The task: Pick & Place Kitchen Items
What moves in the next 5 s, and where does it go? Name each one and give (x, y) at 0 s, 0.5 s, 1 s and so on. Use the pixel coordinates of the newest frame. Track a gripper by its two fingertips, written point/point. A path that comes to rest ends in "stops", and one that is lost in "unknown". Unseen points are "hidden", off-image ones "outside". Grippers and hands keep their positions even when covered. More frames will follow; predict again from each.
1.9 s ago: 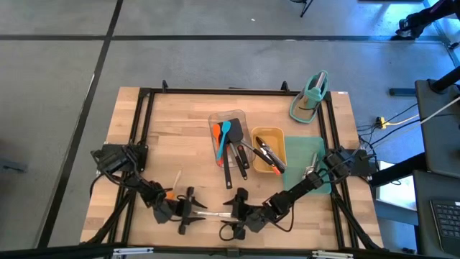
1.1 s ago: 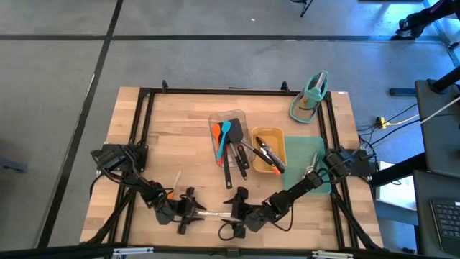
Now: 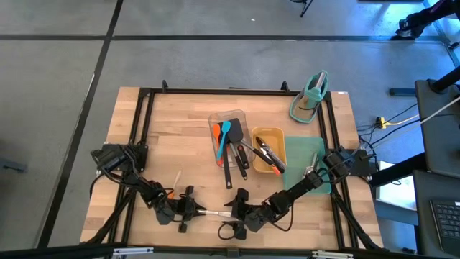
silver table knife: (217, 214) (217, 213) (217, 211) (217, 211) (217, 210) (217, 209) (216, 209) (217, 214) hidden (236, 181) (236, 181)
robot's left gripper: (204, 209)/(204, 212) (205, 206)/(204, 210) (206, 206)/(206, 210) (208, 206)/(208, 210) (209, 207)/(209, 211) (209, 206)/(209, 209) (207, 205)/(207, 207) (191, 195)/(191, 196) (193, 200)/(193, 202) (195, 206)/(195, 207) (196, 205)/(196, 206)
robot's right gripper: (222, 221)/(224, 205) (223, 220)/(226, 205) (222, 221)/(225, 206) (223, 220)/(226, 205) (223, 219)/(227, 205) (225, 214)/(226, 212) (224, 215)/(224, 215) (223, 217)/(223, 217) (239, 190)/(239, 190) (243, 184)/(243, 184) (242, 183)/(242, 183)

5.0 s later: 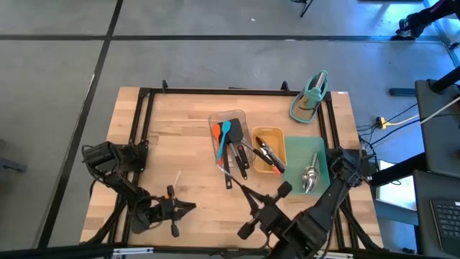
silver table knife: (236, 181) (216, 223) hidden hidden hidden hidden hidden hidden hidden (218, 225) (224, 212)
robot's left gripper: (196, 205)/(196, 206) (214, 231)/(214, 232) outside outside outside outside outside outside outside (222, 234)/(222, 235) (229, 222)/(229, 222)
robot's right gripper: (242, 183)/(242, 183) (221, 220)/(221, 220) outside outside outside outside outside outside outside/(233, 258) outside/(253, 245) outside

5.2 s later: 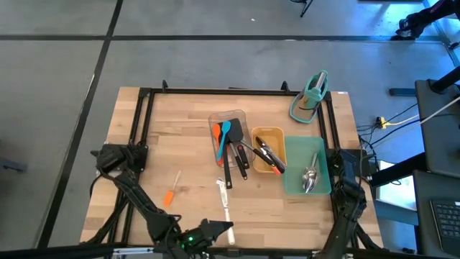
silver table knife: (226, 212) (220, 221) (216, 229) (213, 232) (210, 232) (203, 235) (206, 235) (209, 236) (215, 240) (224, 245) (225, 242)
robot's left gripper: (233, 223)/(233, 223) (225, 241)/(225, 241) (220, 247)/(220, 247) (217, 251)/(217, 251) (215, 252)/(215, 252) (209, 250)/(209, 250) (203, 241)/(205, 246) outside outside outside (231, 246)/outside

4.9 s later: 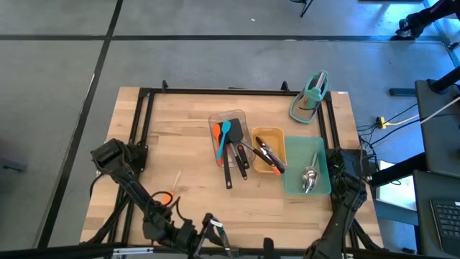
silver table knife: (225, 243) (223, 239) (222, 242) (222, 246) (221, 249) (219, 248) (222, 243) (228, 245) (222, 251) (218, 255) (217, 254)
robot's left gripper: (229, 248)/outside (236, 240)/(229, 258) (233, 254)/(233, 255) outside outside outside (233, 257)/outside (233, 248)/(230, 253) (230, 255)/(230, 255) outside (226, 257)/(226, 257)

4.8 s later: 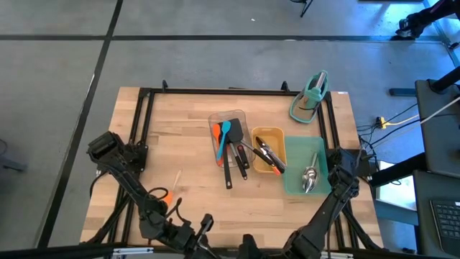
silver table knife: (216, 256) (219, 251) (231, 240) (249, 204) (256, 186) hidden hidden hidden hidden (267, 154) (267, 154)
long black spatula: (226, 155) (226, 155) (226, 155) (226, 155) (226, 155) (226, 155) (226, 155) (226, 155) (225, 155) (219, 151) (216, 150)
robot's left gripper: outside (226, 258)/outside outside outside outside outside outside (185, 257)/outside (187, 255)/outside (183, 257)/outside (182, 258)/outside
robot's right gripper: outside outside outside (249, 210)/(249, 210) (247, 175)/(248, 175) (243, 154)/(244, 154) (270, 150)/(271, 150) (281, 157)/(281, 157) (272, 159)/(273, 159) (267, 162)/(267, 162) (265, 162)/(268, 162)

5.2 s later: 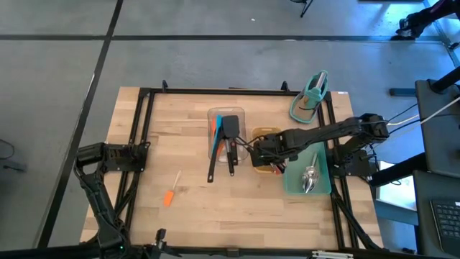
robot's left gripper: (182, 258)/outside (182, 257)/outside outside (195, 256)/outside (186, 257)/outside (177, 211)/(179, 216) (176, 189)/(180, 192) (177, 182)/(182, 186) (175, 183)/(180, 188) (178, 184)/(181, 187) (186, 194)/(186, 195)
robot's right gripper: (265, 162)/(269, 162) (259, 151)/(265, 149) (235, 190)/(237, 184) (222, 251)/(223, 243) outside outside outside outside outside outside outside

